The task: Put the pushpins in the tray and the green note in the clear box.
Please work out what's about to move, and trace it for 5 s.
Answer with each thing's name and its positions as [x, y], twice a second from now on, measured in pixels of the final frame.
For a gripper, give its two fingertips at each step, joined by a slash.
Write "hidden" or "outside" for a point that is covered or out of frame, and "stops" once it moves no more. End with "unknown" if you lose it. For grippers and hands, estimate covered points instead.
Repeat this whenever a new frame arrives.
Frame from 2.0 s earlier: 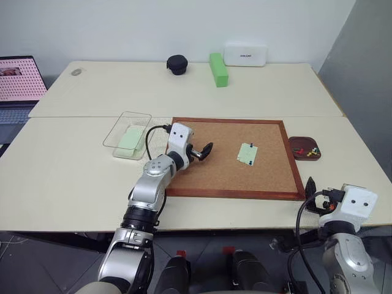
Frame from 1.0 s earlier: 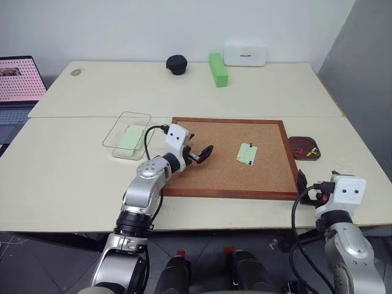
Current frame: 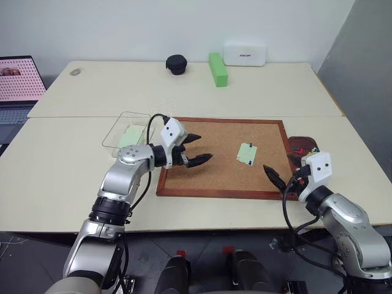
blue pushpin: [251, 145] [251, 145] [251, 145] [251, 145] hidden hidden hidden hidden hidden hidden [302, 151]
left gripper: [213, 155]/[202, 137] [214, 154]/[211, 149] [222, 160]/[221, 159] [223, 165]/[222, 164] stops
right gripper: [263, 165]/[287, 154] [250, 153]/[272, 143] [241, 145]/[260, 137] [239, 143]/[253, 138] [244, 143]/[249, 140] [248, 138]/[251, 136] [259, 134]/[262, 132] [277, 140]/[281, 138] [295, 146]/[299, 143] [266, 159]/[281, 149] [242, 165]/[257, 153]

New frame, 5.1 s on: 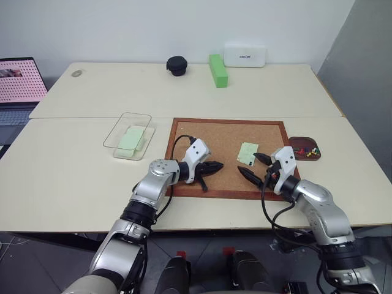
blue pushpin: [251, 163] [251, 163] hidden hidden hidden hidden hidden [295, 148] stops
green paper note: [247, 154] [247, 154] [247, 153] [246, 152] [246, 153] [246, 153] [246, 153] [246, 153] [246, 152] [246, 150] [250, 143]
right gripper: [238, 166]/[253, 154] [238, 163]/[248, 155] [243, 157]/[245, 155] [251, 144]/[253, 142] [284, 134]/[287, 132] [295, 142]/[300, 140] [279, 143]/[294, 138] [236, 155]/[250, 145] [228, 157]/[237, 149] [232, 153]/[234, 151] [236, 144]/[238, 142]

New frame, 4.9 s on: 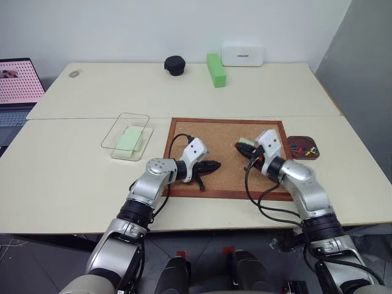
green paper note: [248, 145] [257, 136] [253, 136] [244, 148] [236, 146] [234, 143] [234, 143] [227, 144] [250, 145] [251, 148] [253, 151]
left gripper: [221, 165]/[221, 164] [222, 157]/[219, 153] [233, 147]/[222, 142] [238, 143]/[225, 140] [240, 147]/[226, 144] [236, 146]/[232, 144] [236, 146]/[233, 145] [229, 145]/[228, 143] [251, 146]/[243, 141] [251, 149]/[244, 144] [252, 152]/[245, 146]
right gripper: [235, 145]/[237, 143] [241, 138]/[243, 136] [236, 142]/[238, 140] [227, 162]/[228, 160] [219, 162]/[220, 159] [217, 159]/[218, 157] [217, 159]/[218, 156] [225, 131]/[227, 128] [295, 141]/[310, 132] [297, 139]/[316, 134] [300, 136]/[323, 136]

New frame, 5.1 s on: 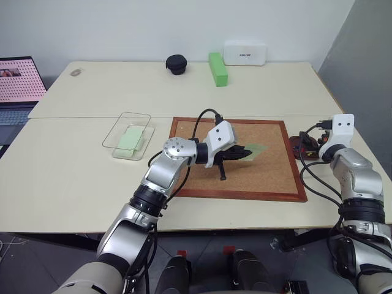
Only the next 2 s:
green paper note: [253, 152] [213, 146] [165, 139] [135, 135] [134, 137]
left gripper: [252, 153]/[246, 147] [211, 142]/[206, 138] [160, 128]/[156, 126] [135, 118]/[126, 118] [148, 111]/[113, 112]
right gripper: [300, 136]/[324, 136] [275, 139]/[296, 132] [241, 144]/[260, 126] [224, 147]/[241, 124] [232, 146]/[251, 126]

